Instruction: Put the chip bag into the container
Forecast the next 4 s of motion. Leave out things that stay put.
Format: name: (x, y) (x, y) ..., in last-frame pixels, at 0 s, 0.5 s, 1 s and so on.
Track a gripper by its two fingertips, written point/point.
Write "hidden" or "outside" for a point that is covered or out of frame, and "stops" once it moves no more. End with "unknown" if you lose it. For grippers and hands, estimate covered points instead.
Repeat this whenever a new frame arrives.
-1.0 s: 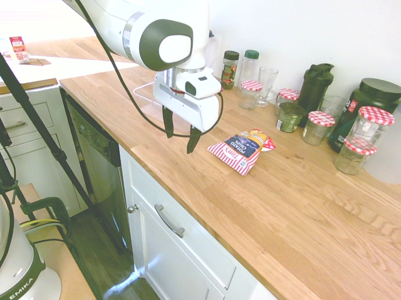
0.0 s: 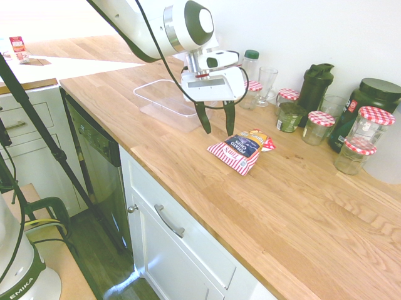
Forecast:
striped potato chip bag: (242, 151) (242, 151) (242, 151) (243, 151) (245, 152) (245, 143) (245, 124) (213, 70) (185, 82)
gripper: (230, 132)/(210, 130) (235, 138)/(215, 139) (237, 143)/(218, 145) (239, 145)/(219, 148) (238, 150)/(225, 152) (235, 152)/(228, 152) (238, 109)/(238, 109) (206, 62)/(206, 62) (180, 74)/(180, 74)

